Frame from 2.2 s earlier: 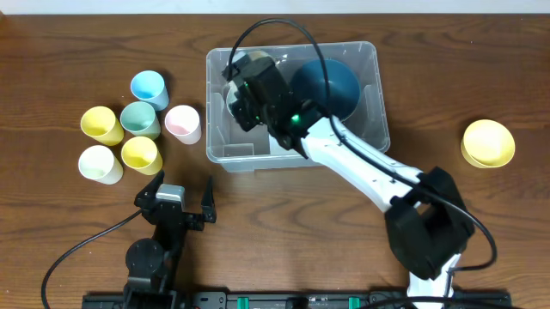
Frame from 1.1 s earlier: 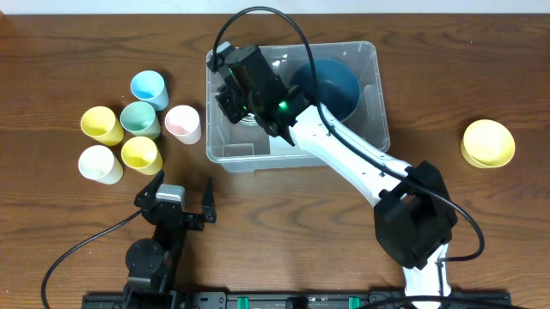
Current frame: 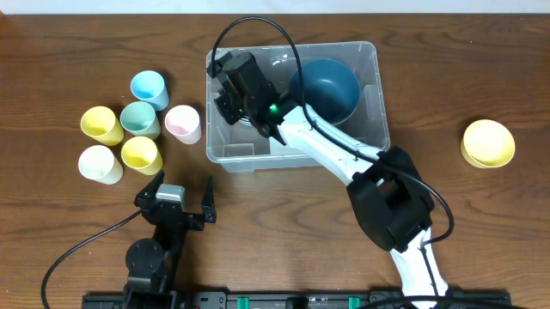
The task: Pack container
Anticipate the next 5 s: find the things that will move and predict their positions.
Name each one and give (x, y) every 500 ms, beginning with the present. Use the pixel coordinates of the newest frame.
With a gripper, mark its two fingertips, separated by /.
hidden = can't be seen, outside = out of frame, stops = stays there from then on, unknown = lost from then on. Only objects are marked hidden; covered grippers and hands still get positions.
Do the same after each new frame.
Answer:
robot's right gripper: (222, 93)/(224, 92) (225, 94)/(227, 93) (231, 95)/(234, 93) (240, 93)/(258, 82) (347, 65)/(388, 60) (469, 83)/(509, 101) (455, 114)/(486, 129) (452, 130)/(474, 141) (452, 143)/(460, 147) (463, 127)/(464, 128) (456, 126)/(462, 129)

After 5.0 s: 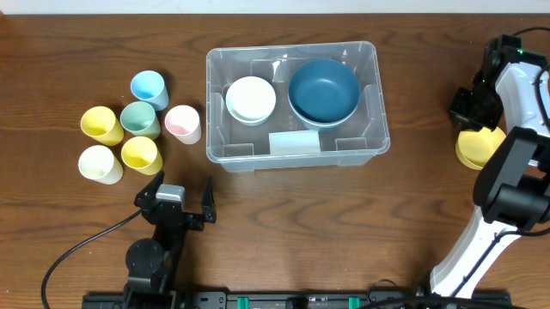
yellow bowl: (482, 146) (482, 146) (482, 146) (480, 145) (469, 128) (392, 66) (266, 59) (262, 69) (257, 78) (254, 86) (254, 87)
robot's right gripper: (456, 126)/(462, 129) (456, 126)/(466, 130) (456, 127)/(466, 132) (456, 141)/(456, 141) (455, 121)/(455, 121) (342, 62)/(342, 62) (232, 94)/(232, 94) (226, 100)/(226, 100) (231, 101)/(249, 85) (234, 104)/(247, 92) (237, 105)/(243, 100)

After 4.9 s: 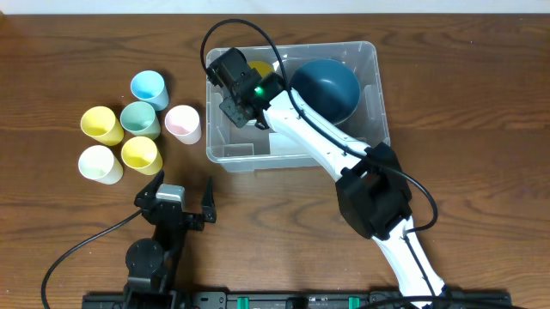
yellow bowl: (255, 85) (250, 94) (247, 97) stops
robot's left gripper: (163, 172)/(207, 176) (163, 172)/(207, 176) (163, 172)/(207, 176) (163, 172)/(207, 176) (158, 173)/(203, 175) (158, 174)/(203, 175) (138, 189)/(186, 184) (159, 161)/(205, 154) (152, 150)/(198, 140) (136, 141)/(177, 121) (148, 134)/(180, 117)
robot's right gripper: (237, 104)/(243, 99) (232, 113)/(237, 108) (224, 121)/(244, 101) (280, 55)/(316, 38) (421, 37)/(467, 51) (436, 59)/(474, 79) stops

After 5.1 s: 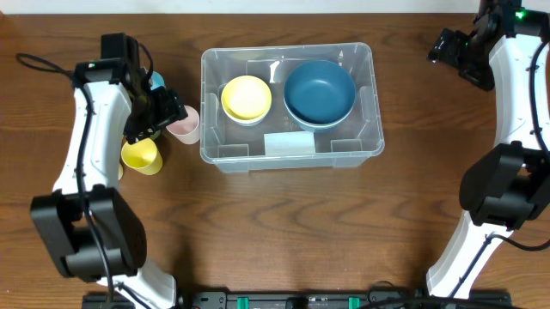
pink cup: (183, 124) (184, 124) (185, 122) (184, 118) (171, 108) (188, 105) (260, 118) (289, 136) (294, 138) (301, 141) (301, 142)
robot's left gripper: (149, 136)/(181, 118) (159, 142)/(185, 126) (168, 131)/(177, 125) (171, 129)/(172, 129) (148, 118)/(149, 117) (171, 113)/(172, 113) (244, 115)/(245, 115) (271, 134)/(272, 134) (280, 136)/(281, 136) (274, 135)/(290, 138) (222, 99)/(254, 102)

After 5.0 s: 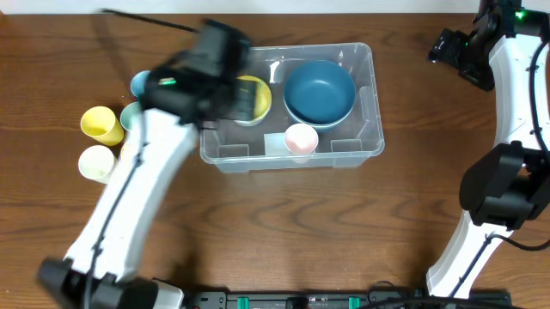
light blue cup: (150, 90) (150, 90) hidden hidden (149, 94) hidden hidden hidden (299, 135) stops
robot's left gripper: (211, 97)/(245, 99) (130, 91)/(163, 81) (151, 85)/(177, 80) (159, 98)/(178, 95) (164, 98)/(165, 97) (142, 70)/(143, 70) (246, 100)/(247, 100) (303, 131)/(304, 132) (292, 134)/(315, 148) (261, 109)/(293, 123) (147, 94)/(185, 91)

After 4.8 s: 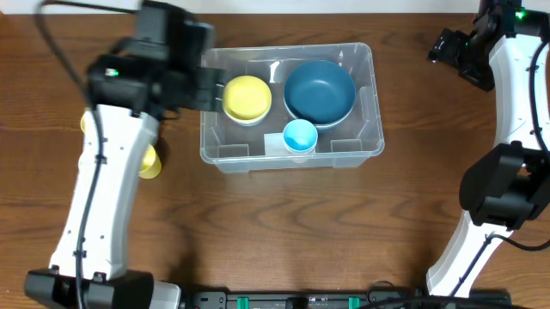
mint green cup: hidden (137, 129) (138, 130) (140, 134) (141, 136) hidden hidden hidden hidden (300, 135) (300, 135)
robot's left gripper: (180, 87)/(219, 90) (133, 118)/(166, 110) (140, 135)/(169, 127) (156, 134)/(158, 134) (155, 134)/(156, 134) (164, 99)/(165, 99) (288, 118)/(289, 119) (308, 137)/(309, 137) (294, 127)/(316, 144) (223, 97)/(253, 104) (127, 141)/(157, 131)

